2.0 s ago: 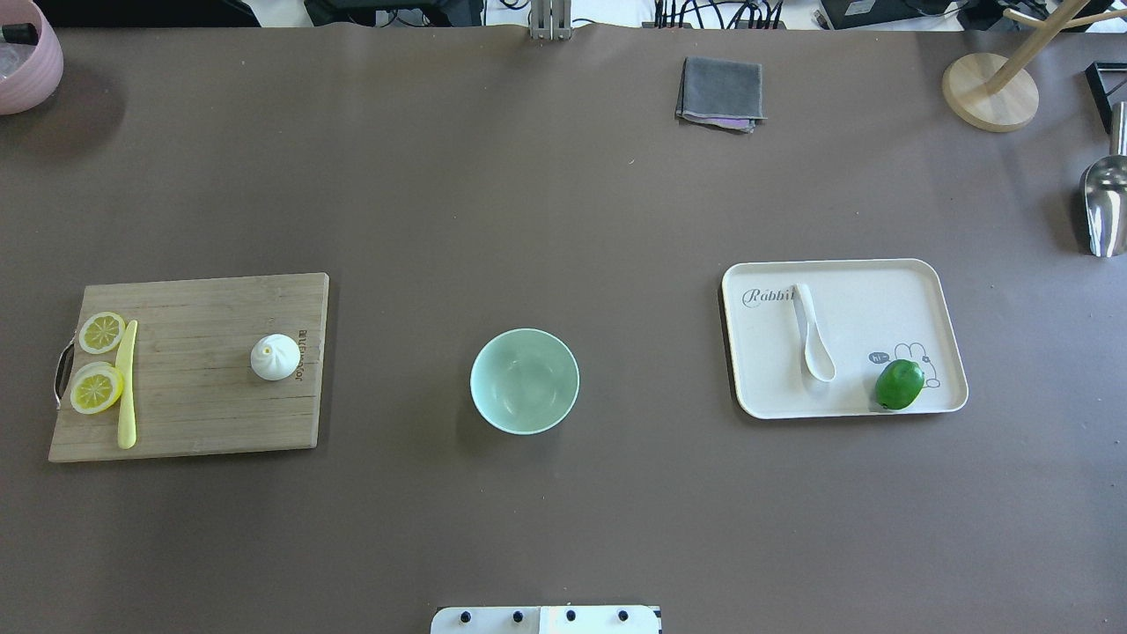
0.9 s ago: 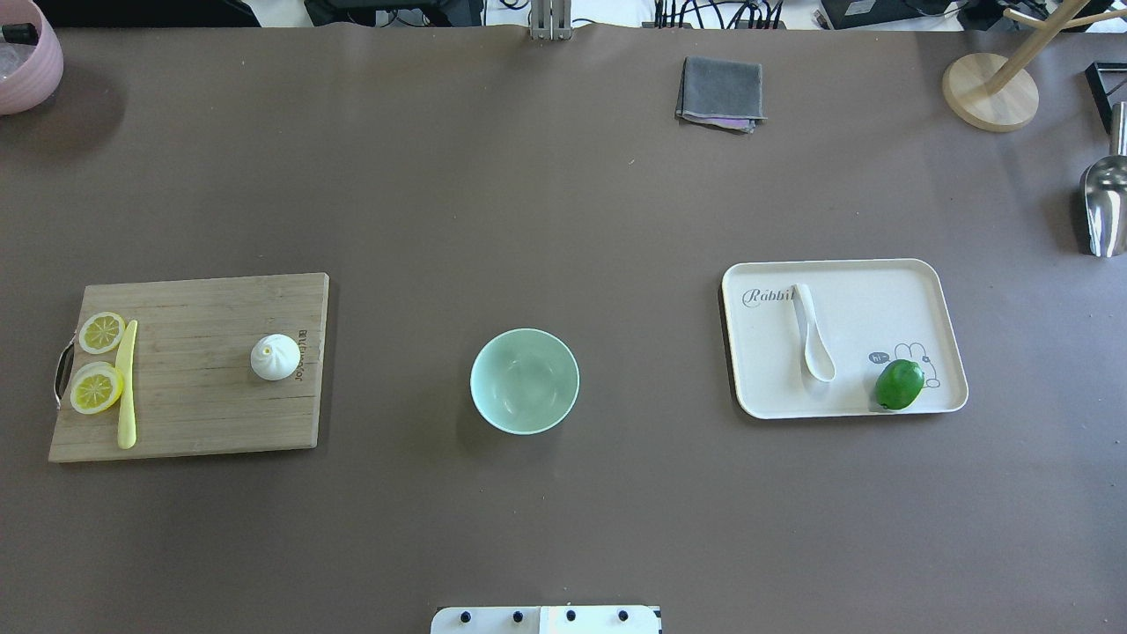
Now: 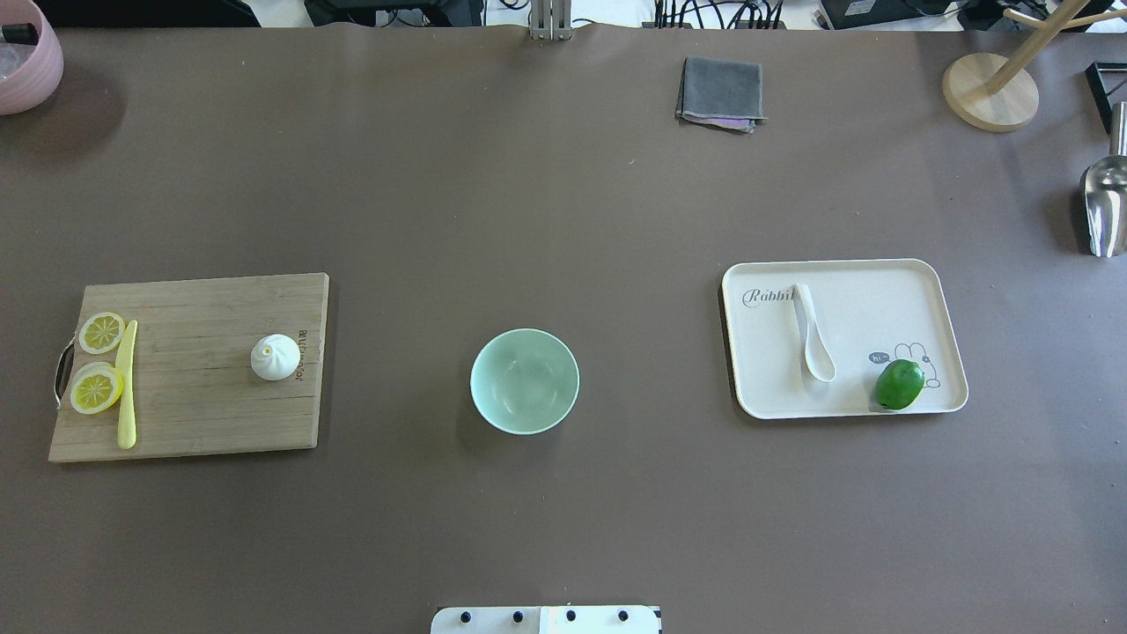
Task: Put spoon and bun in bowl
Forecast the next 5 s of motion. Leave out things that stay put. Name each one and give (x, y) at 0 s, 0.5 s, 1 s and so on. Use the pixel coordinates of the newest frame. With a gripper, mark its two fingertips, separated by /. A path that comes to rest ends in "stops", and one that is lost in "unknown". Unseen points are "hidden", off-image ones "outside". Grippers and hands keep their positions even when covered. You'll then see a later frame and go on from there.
white ceramic spoon: (815, 336) (815, 336) (815, 336) (815, 336) (815, 336) (815, 336) (815, 336) (815, 336) (763, 332) (691, 326) (641, 322)
robot's right gripper: outside outside (1042, 244)/(1112, 243) (919, 272)/(985, 274) (857, 306)/(921, 303) (804, 327)/(862, 325) (785, 328)/(827, 327) (791, 327)/(821, 326) (797, 325)/(809, 325) (737, 301)/(750, 304) (615, 314)/(626, 321)

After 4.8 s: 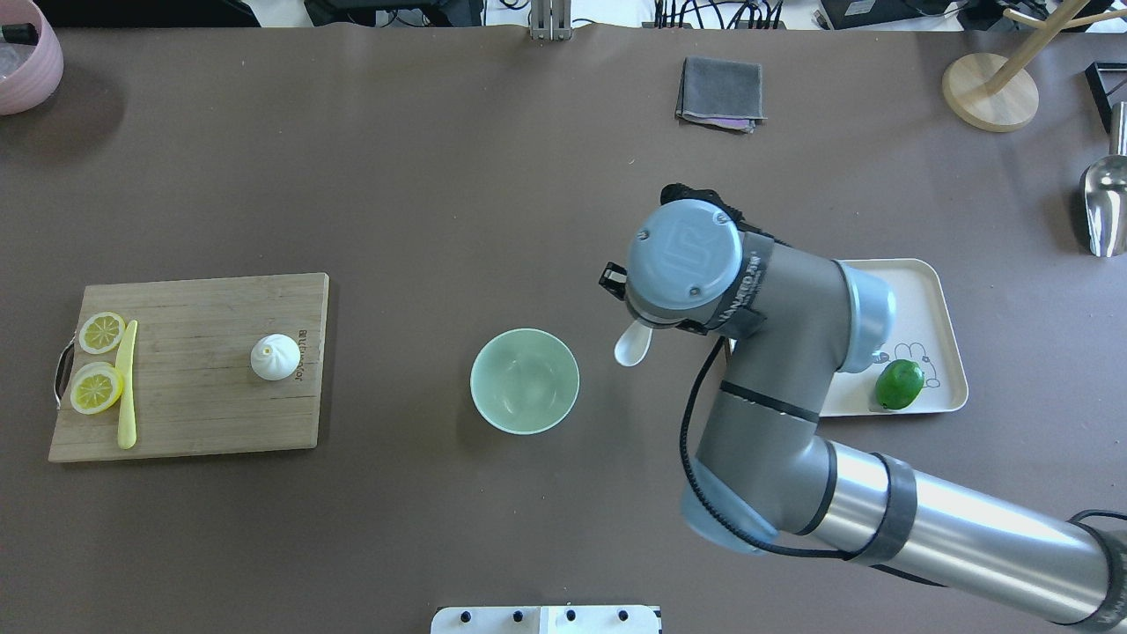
white ceramic spoon: (641, 322) hidden hidden hidden hidden (528, 366) stops
white steamed bun: (275, 358) (275, 358) (275, 358) (275, 358) (275, 358) (275, 358) (275, 358) (322, 357) (380, 356) (438, 356) (492, 377)
robot's left gripper: outside outside outside outside/(13, 188) (115, 226)/(170, 239) (221, 287)/(278, 304) (250, 325)/(307, 345) (261, 342)/(311, 361) (298, 337)/(314, 343) (420, 334)/(433, 337) (522, 385)/(534, 388)
robot's right gripper: (650, 305)/(662, 311) (551, 328)/(561, 336) (526, 319)/(546, 336) (549, 283)/(615, 320) (724, 223)/(804, 238) (893, 203)/(972, 202) (1016, 212)/(1093, 202) (1047, 219)/(1123, 209) (1051, 219)/outside (1088, 233)/outside (1121, 236)/outside

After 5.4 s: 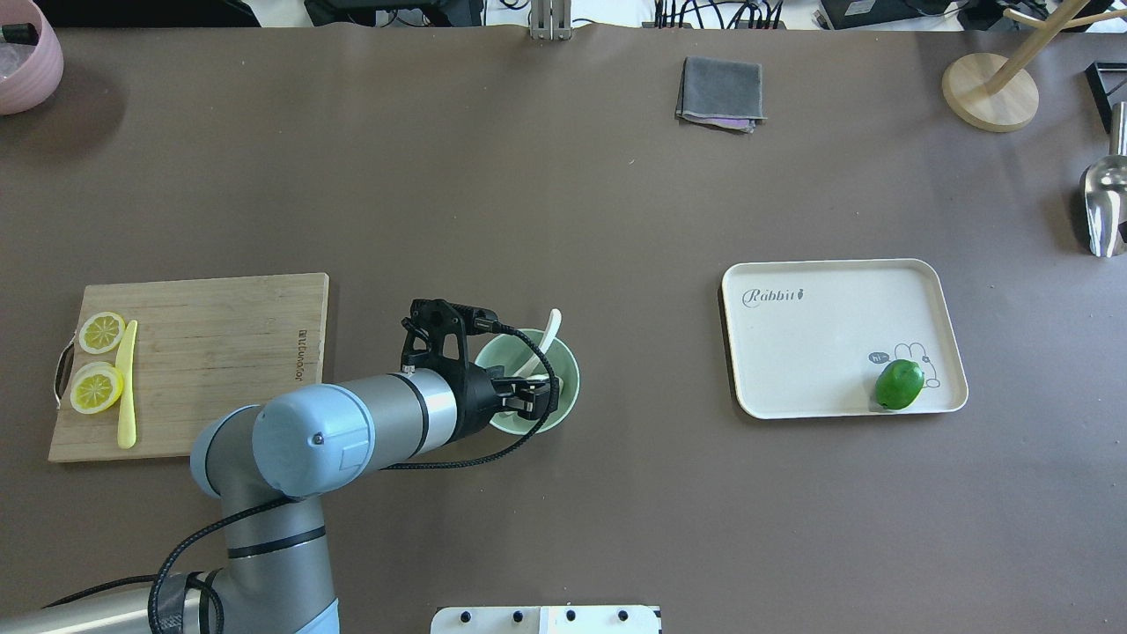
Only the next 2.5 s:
robot's left gripper: (510, 374)/(551, 384) (472, 328)/(533, 338) (333, 233)/(399, 248) (84, 163)/(148, 190) outside outside
robot's right gripper: (1125, 235)/outside outside outside outside outside outside

